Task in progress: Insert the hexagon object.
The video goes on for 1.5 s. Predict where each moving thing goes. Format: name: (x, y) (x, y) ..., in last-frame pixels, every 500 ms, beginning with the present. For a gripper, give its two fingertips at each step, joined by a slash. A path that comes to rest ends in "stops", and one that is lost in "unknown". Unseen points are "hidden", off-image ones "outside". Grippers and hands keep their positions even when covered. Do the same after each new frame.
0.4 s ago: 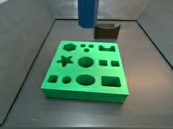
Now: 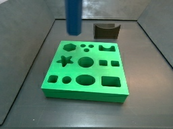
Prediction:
blue hexagonal peg: (74, 14) (65, 24) (65, 26) (66, 27)
robot gripper: outside (54, 13)/(72, 16) (56, 16)/(71, 20) (57, 16)/(72, 21)

